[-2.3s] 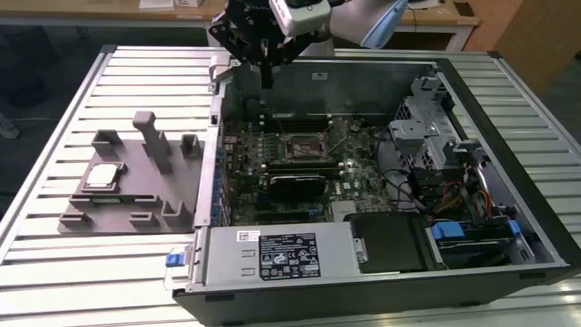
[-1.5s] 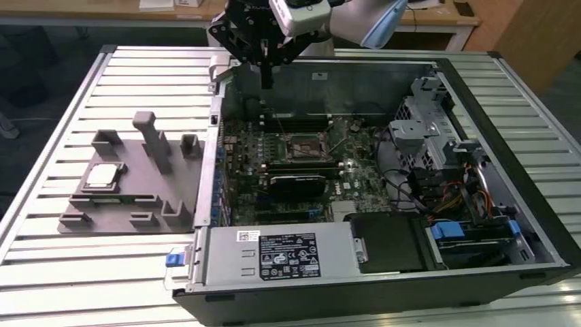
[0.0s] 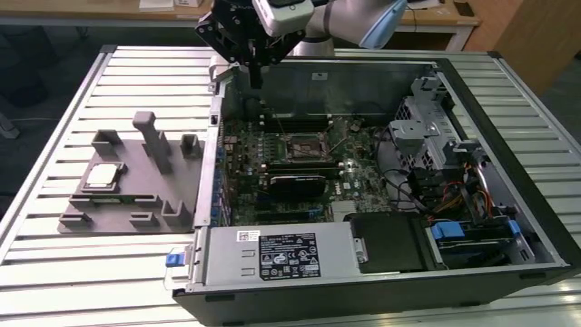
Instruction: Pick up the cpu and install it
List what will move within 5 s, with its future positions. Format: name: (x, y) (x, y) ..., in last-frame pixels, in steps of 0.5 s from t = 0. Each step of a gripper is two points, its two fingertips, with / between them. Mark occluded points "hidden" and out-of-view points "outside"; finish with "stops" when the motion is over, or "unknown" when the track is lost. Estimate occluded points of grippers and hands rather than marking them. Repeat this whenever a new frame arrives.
gripper: (257, 93)/(257, 93) (252, 93)/(251, 93) (245, 93)/(245, 93) (238, 93)/(237, 93) (230, 93)/(230, 93) (223, 93)/(222, 93) (216, 93)/(215, 93) (208, 93)/(208, 93) (202, 93)/(201, 93) (195, 93)/(195, 93) (190, 94)/(189, 94)

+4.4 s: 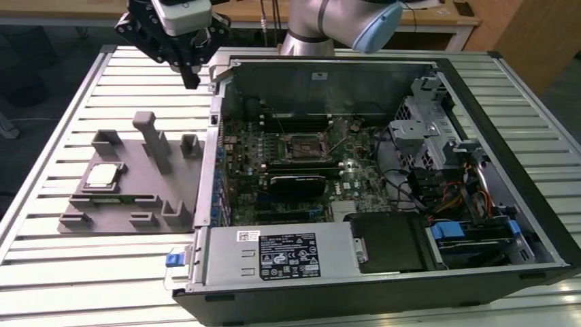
gripper: (197, 93)/(196, 93) (191, 94)/(190, 94) (186, 96)/(186, 96) (182, 99)/(181, 99) (177, 100)/(176, 100) (171, 103)/(170, 103) (163, 105)/(163, 105) (156, 107)/(155, 107) (149, 109)/(148, 109) (142, 111)/(142, 111) (136, 113)/(136, 112)

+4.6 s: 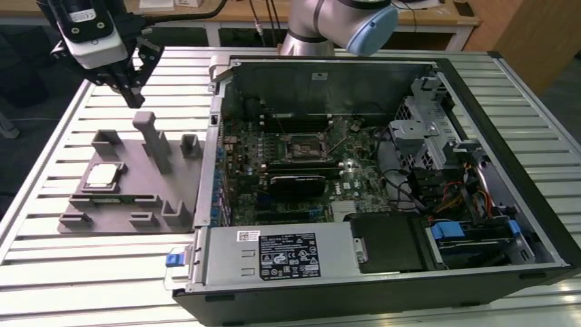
gripper: (141, 111)/(140, 111) (135, 113)/(134, 113) (130, 115)/(130, 115) (125, 119)/(125, 119) (120, 122)/(119, 122) (115, 125)/(115, 125) (111, 128)/(110, 128) (108, 131)/(107, 131) (105, 134)/(105, 134) stops

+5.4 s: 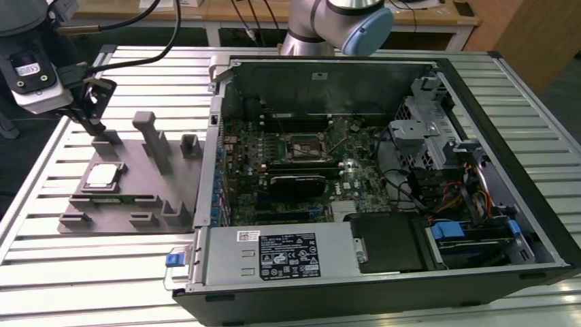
gripper: (103, 136)/(103, 136) (102, 137)/(102, 137) (101, 137)/(101, 137) (101, 138)/(100, 138) (100, 139)/(100, 139) (99, 140)/(99, 140) (98, 142)/(97, 142) (97, 145)/(97, 145) (97, 148)/(97, 148) (97, 150)/(97, 150) (97, 152)/(97, 152)

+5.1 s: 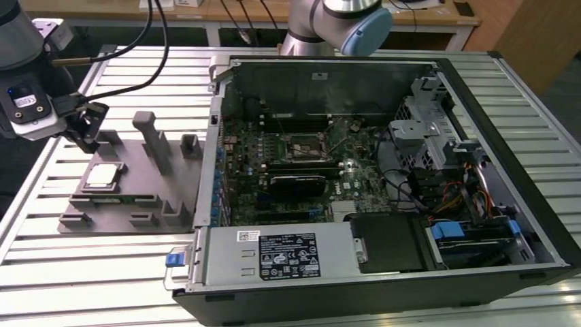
gripper: (97, 153)/(97, 153) (97, 155)/(97, 155) (97, 157)/(97, 157) (98, 160)/(98, 160) (99, 161)/(98, 161) (99, 163)/(99, 163) (100, 165)/(100, 165) (101, 166)/(101, 166) (102, 168)/(101, 168) stops

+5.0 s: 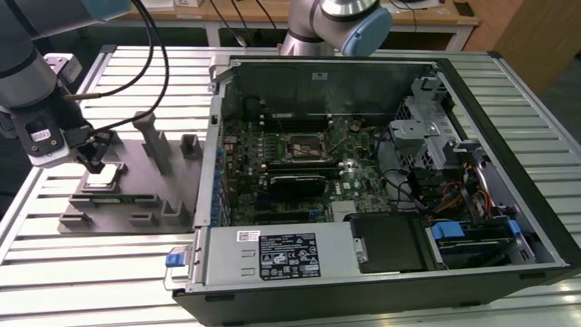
gripper: (102, 172)/(102, 172) (103, 174)/(102, 174) (102, 175)/(102, 175) (102, 175)/(102, 175) (104, 175)/(100, 175) (110, 175)/(93, 175) (113, 175)/(89, 174) stops

